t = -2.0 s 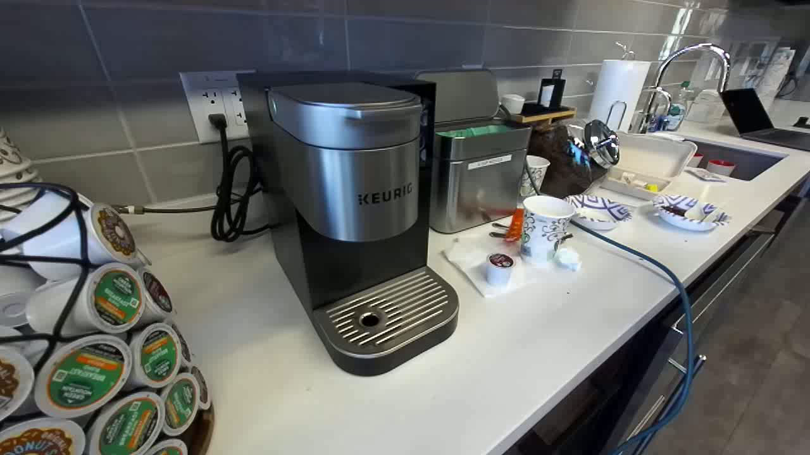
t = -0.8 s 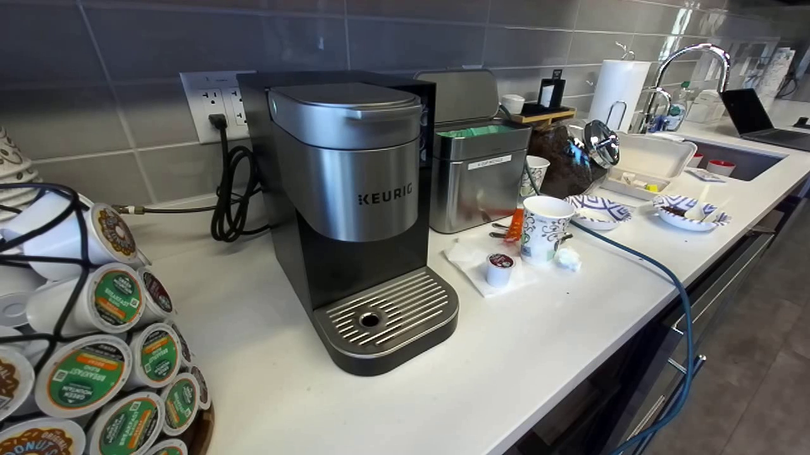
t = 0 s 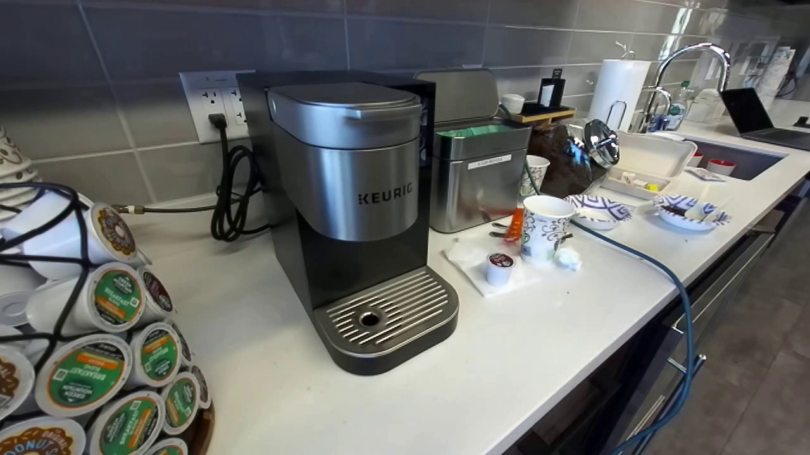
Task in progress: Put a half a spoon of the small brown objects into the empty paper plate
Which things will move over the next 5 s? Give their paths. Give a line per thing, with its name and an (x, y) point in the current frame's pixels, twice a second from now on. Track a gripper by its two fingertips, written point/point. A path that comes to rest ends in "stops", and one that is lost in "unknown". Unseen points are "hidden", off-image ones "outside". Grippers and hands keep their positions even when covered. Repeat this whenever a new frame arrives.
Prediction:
gripper: outside outside/(799, 170) outside/(799, 168) (768, 171)/(742, 140) (744, 171)/(714, 150) (730, 172)/(705, 151) (742, 175)/(733, 152) (727, 187)/(718, 164) (711, 190)/(701, 169) (702, 191)/(693, 170) (696, 193)/(687, 173)

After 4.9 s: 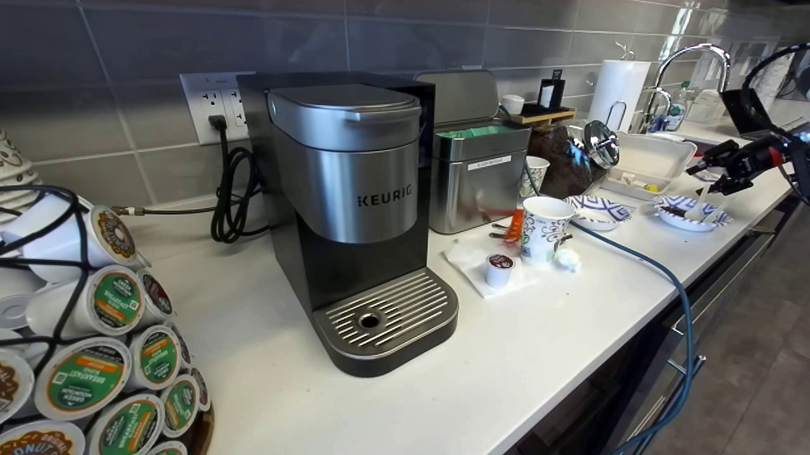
gripper: (696, 192)/(688, 173) (695, 195)/(688, 174) (697, 191)/(693, 173) (692, 189)/(691, 179) (699, 199)/(696, 185) (708, 196)/(706, 184) (708, 196)/(706, 182) (701, 192)/(700, 183) (699, 188)/(699, 187) (699, 193)/(697, 182) (697, 195)/(694, 172)

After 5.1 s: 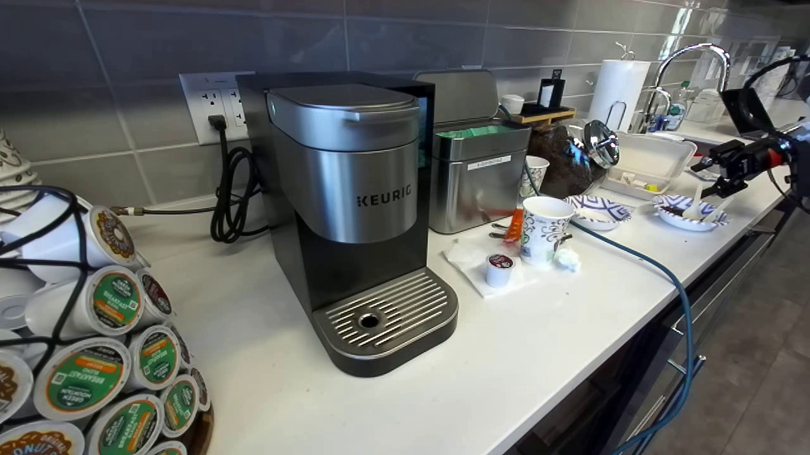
white plastic spoon: (694, 205) (694, 205) (694, 203) (702, 189) (707, 182) (696, 187) (684, 194) (683, 194) (683, 196) (681, 201) (678, 207)
gripper: (697, 195)/(693, 171) (687, 190)/(685, 178) (686, 186)/(686, 185) (695, 172)/(695, 170) (706, 161)/(706, 160) (697, 163)/(697, 161) (680, 172)/(681, 171) (682, 169)/(682, 168) (688, 167)/(688, 166) (673, 178)/(674, 177) (667, 192)/(667, 191)

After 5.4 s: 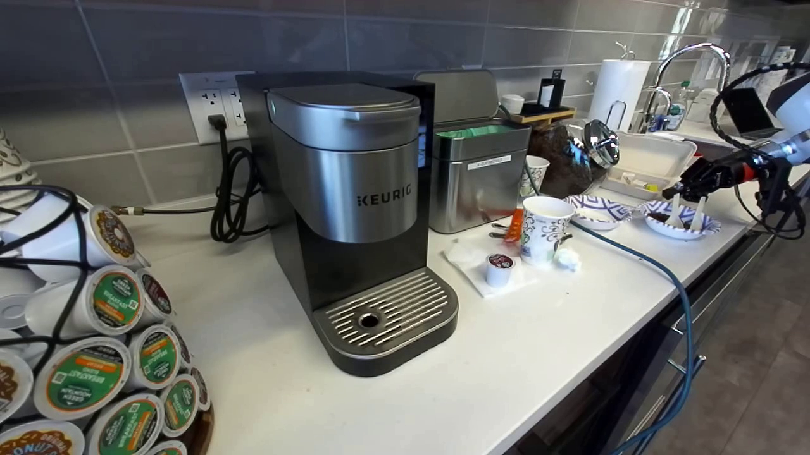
white plastic spoon: (675, 212) (682, 198) (690, 183) (698, 168) (702, 158) (696, 158) (682, 158) (664, 160) (643, 163) (624, 172) (616, 177)
gripper: (664, 196)/(664, 195) (667, 191)/(667, 189) (676, 176)/(676, 174) (686, 157)/(687, 155) (689, 149)/(690, 147) (690, 150)/(690, 148) (676, 146)/(677, 144) (660, 145)/(660, 144) (644, 148)/(644, 146) (628, 151)/(628, 149) (623, 163)/(622, 162)

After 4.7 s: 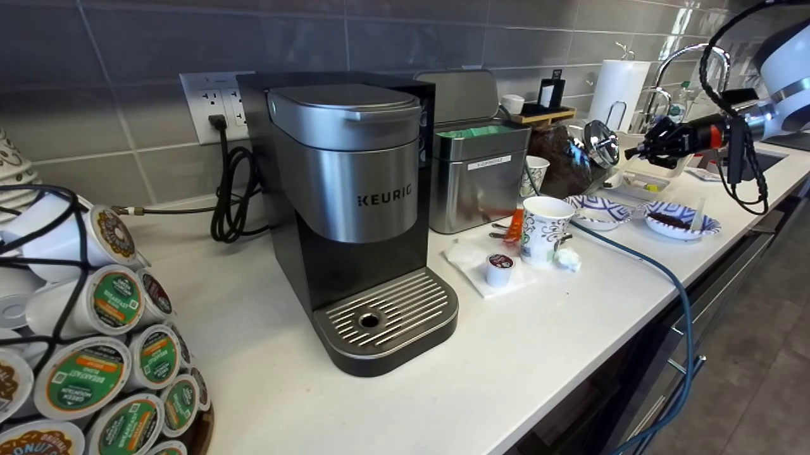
white plastic spoon: (618, 174) (615, 178) (613, 174) (610, 174) (610, 175) (619, 179) (655, 186) (656, 191) (661, 193) (669, 192) (678, 191)
gripper: (625, 156)/(625, 155) (622, 159)/(622, 158) (625, 147)/(625, 146) (622, 144)/(622, 144) (625, 142)/(625, 141) (631, 150)/(631, 150) (670, 163)/(670, 162) (671, 173)/(671, 171) (682, 173)/(681, 171) stops

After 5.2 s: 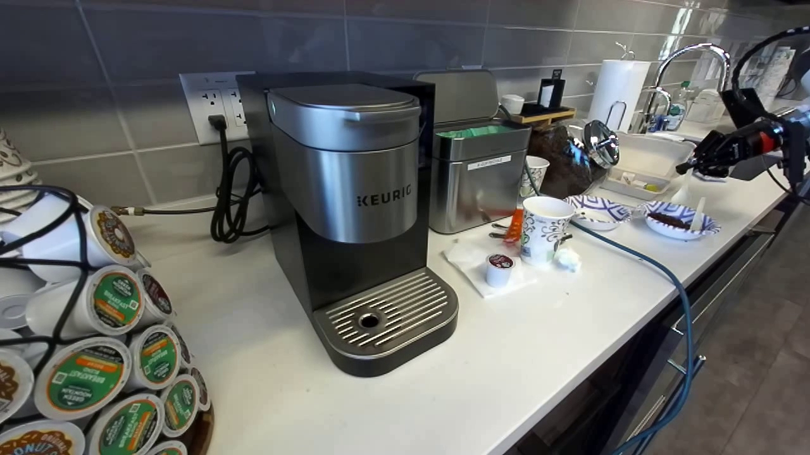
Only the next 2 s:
white plastic spoon: (681, 191) (675, 198) (680, 207) (680, 212) (680, 216)
gripper: (678, 171)/(677, 170) (669, 176)/(669, 174) (670, 183)/(670, 182) (668, 191)/(667, 185) (679, 182)/(672, 166)

